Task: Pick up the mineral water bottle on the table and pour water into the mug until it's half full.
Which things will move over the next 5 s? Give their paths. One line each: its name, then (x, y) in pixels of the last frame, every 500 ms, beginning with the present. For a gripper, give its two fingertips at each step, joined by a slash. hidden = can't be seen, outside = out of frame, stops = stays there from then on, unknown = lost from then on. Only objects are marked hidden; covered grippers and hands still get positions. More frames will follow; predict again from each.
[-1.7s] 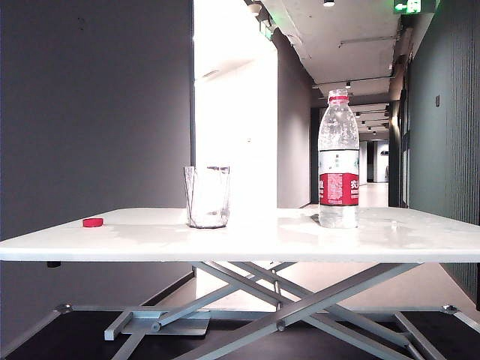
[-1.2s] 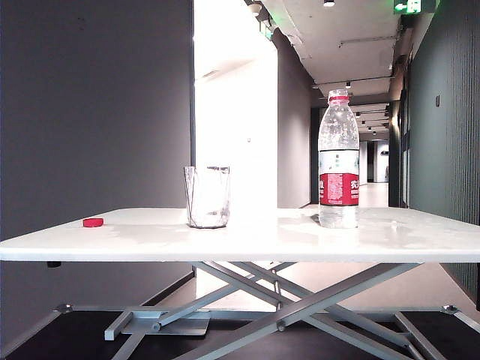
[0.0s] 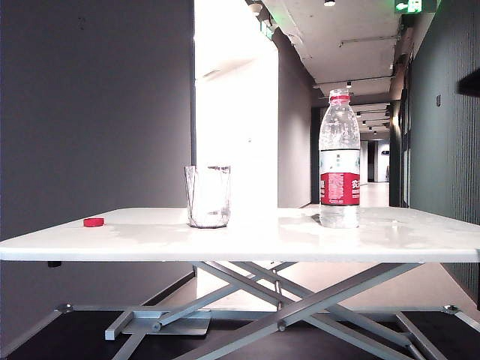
clear water bottle with red label: (339, 161) (339, 161) (339, 161) (339, 161) (339, 161) (339, 161) (338, 161) (336, 161) (332, 161) (298, 151) (285, 148)
robot's right gripper: (460, 84)/outside (374, 104)/(420, 110) (329, 144)/(366, 148) (317, 175)/(350, 177) (312, 173)/(345, 175) (311, 173)/(343, 175) (313, 172)/(334, 174) (314, 173)/(329, 174) (310, 172)/(324, 174) (276, 159)/(292, 154) (279, 167)/(292, 154)

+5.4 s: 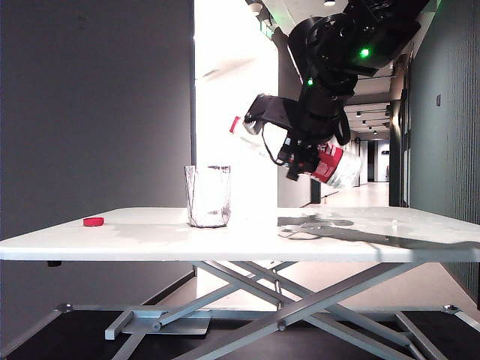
clear water bottle with red label: (294, 151) (291, 157) (289, 157) (289, 150) (289, 146) (282, 140) (283, 144) (291, 155) (294, 161) stops
robot's right gripper: (293, 172)/(301, 154) (294, 175)/(297, 155) (295, 175)/(295, 154) (298, 166)/(296, 145) (299, 163)/(297, 142) (288, 163)/(290, 143) (256, 166)/(272, 156) (272, 164)/(286, 164) (273, 175)/(294, 175) (265, 179)/(296, 181) (275, 184)/(304, 188)

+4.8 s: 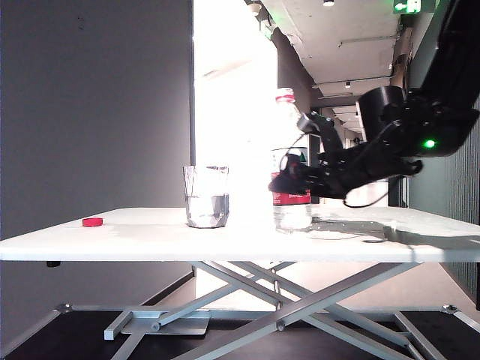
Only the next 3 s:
robot's right gripper: (268, 188)/(297, 191) (300, 168)/(326, 174) (354, 93)/(363, 98) (466, 47)/(468, 48) outside outside outside

